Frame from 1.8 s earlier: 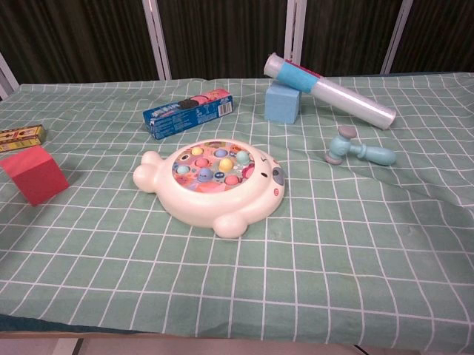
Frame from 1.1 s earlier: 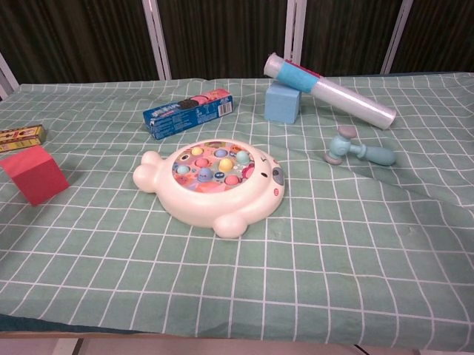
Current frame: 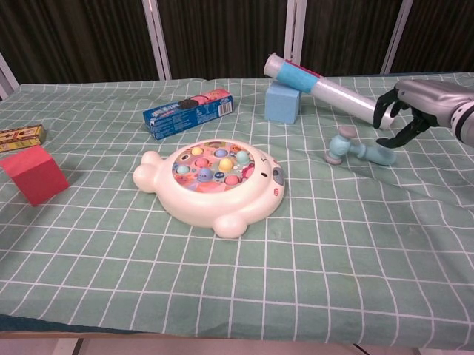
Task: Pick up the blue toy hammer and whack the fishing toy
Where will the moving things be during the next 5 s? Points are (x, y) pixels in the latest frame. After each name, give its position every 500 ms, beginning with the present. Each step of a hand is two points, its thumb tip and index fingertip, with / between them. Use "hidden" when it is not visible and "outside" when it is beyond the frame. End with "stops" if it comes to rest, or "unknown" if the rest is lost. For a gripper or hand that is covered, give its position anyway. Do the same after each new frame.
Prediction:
blue toy hammer: (358, 150) (358, 150) (358, 150) (358, 150) (358, 150) (359, 151) (361, 149) (363, 143) (354, 130) (315, 120) (254, 130)
five-fingered robot hand: (377, 141)/(376, 128) (365, 149)/(364, 135) (358, 152)/(358, 140) (352, 154)/(353, 143) (350, 155)/(352, 143) (349, 154)/(353, 143) (349, 152)/(353, 142) (349, 145)/(354, 137) (339, 130)/(345, 123) (300, 122)/(304, 112) (239, 137)/(241, 124)

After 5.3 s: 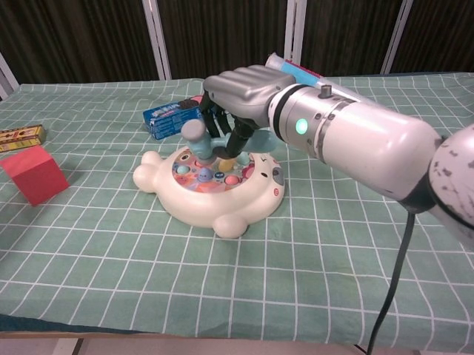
blue toy hammer: (228, 142) (230, 151) (235, 147) (243, 144) (253, 138) (261, 138) (287, 125) (330, 130) (376, 158) (377, 167) (379, 172)
five-fingered robot hand: (214, 150)/(216, 138) (216, 158)/(218, 146) (221, 154)/(223, 142) (229, 151)/(231, 139) (237, 144)/(240, 132) (245, 145)/(248, 133) (271, 130)/(275, 119) (315, 135)/(320, 124) (362, 163)/(369, 152) (363, 171)/(370, 161) (365, 177)/(370, 164)

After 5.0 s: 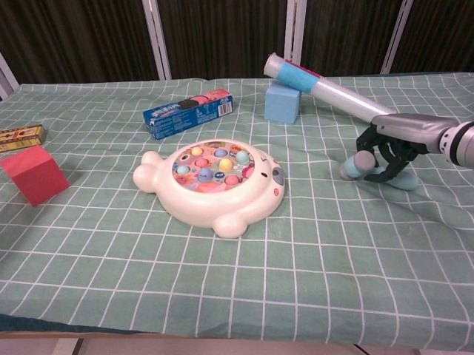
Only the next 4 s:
blue toy hammer: (379, 172) (383, 172) (387, 172) (384, 172) (383, 170) (379, 162) (376, 157) stops
five-fingered robot hand: (365, 177)/(370, 164) (370, 177)/(375, 164) (377, 179)/(379, 165) (379, 178)/(377, 165) (380, 176)/(377, 161) (383, 167)/(382, 154) (373, 160)/(379, 147) (372, 157)/(379, 145) (375, 154)/(383, 143)

